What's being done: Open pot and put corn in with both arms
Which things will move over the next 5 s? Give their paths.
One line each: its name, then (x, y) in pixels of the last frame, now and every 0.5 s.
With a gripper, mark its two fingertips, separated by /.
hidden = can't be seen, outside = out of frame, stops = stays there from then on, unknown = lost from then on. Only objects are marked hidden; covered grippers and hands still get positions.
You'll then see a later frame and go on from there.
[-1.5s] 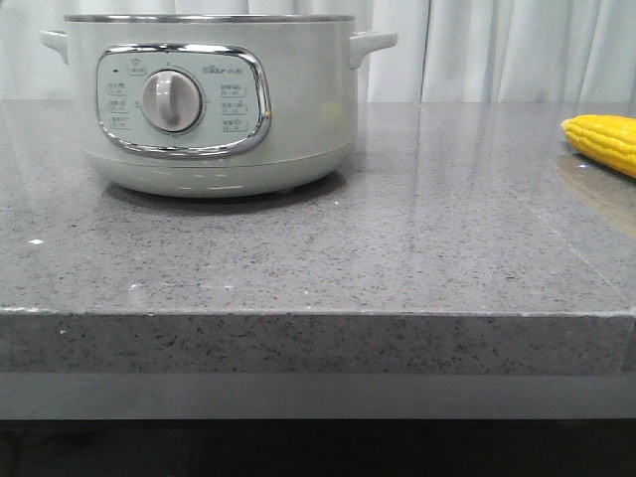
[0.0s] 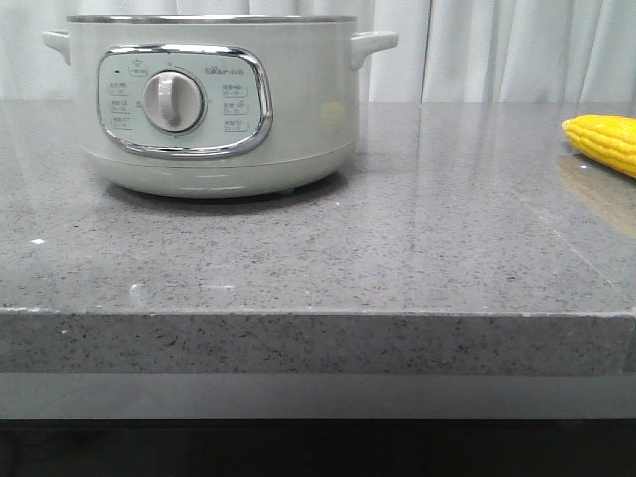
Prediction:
yellow corn cob: (618, 145) (618, 145) (618, 145) (620, 112) (622, 71) (624, 29) hidden hidden hidden hidden hidden
robot's right gripper: outside outside outside (614, 138)/outside (622, 145)/outside outside outside outside outside outside (242, 9)/(281, 15)

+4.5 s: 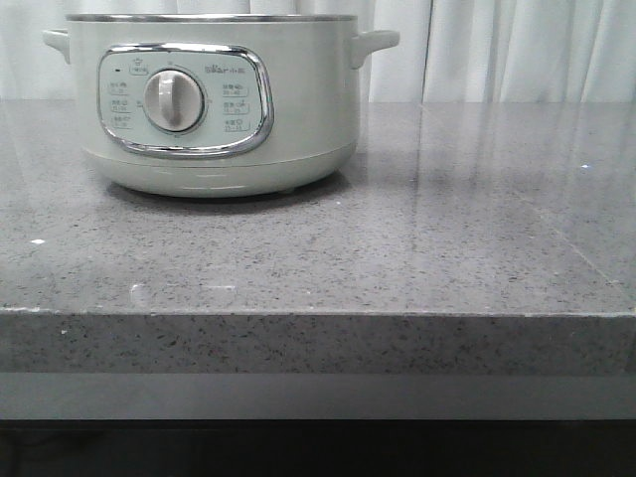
robot's right gripper: outside (242, 9)/(281, 15) (242, 37)/(280, 41) (237, 36)/(284, 41) outside outside outside outside stops

